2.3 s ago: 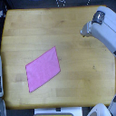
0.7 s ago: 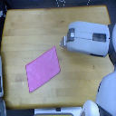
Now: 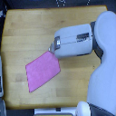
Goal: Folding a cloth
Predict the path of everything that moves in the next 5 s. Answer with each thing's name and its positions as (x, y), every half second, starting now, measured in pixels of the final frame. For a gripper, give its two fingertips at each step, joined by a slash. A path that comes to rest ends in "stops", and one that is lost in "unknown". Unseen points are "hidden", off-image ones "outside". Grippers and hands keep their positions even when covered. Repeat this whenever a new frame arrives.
robot gripper: (49, 49)/(53, 53) (46, 53)/(50, 57) (46, 56)/(51, 60) (48, 58)/(53, 61) (49, 59)/(54, 62) (51, 60)/(54, 62) (52, 60)/(54, 61) (53, 60)/(54, 61) (52, 59)/(53, 60) (49, 59)/(50, 60) (42, 61)/(43, 62)

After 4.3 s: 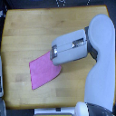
pink cloth: (45, 68) (42, 70) (40, 71) (38, 73) (36, 74) (37, 75) (36, 74) (36, 73) stops
robot gripper: (52, 58)/(53, 59) (45, 60)/(45, 61) (37, 62)/(38, 63) (31, 65)/(32, 66) (28, 68)/(29, 69) (29, 72)/(30, 73) (30, 71)/(30, 72) (29, 69)/(31, 70) (28, 68)/(32, 70) (25, 66)/(31, 69) (24, 61)/(30, 65)

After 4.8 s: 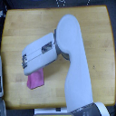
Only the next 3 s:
robot gripper: (24, 64)/(30, 68) (25, 58)/(30, 61) (26, 51)/(31, 55) (27, 45)/(32, 49) (39, 45)/(44, 49) (51, 46)/(56, 50) (61, 46)/(65, 50)

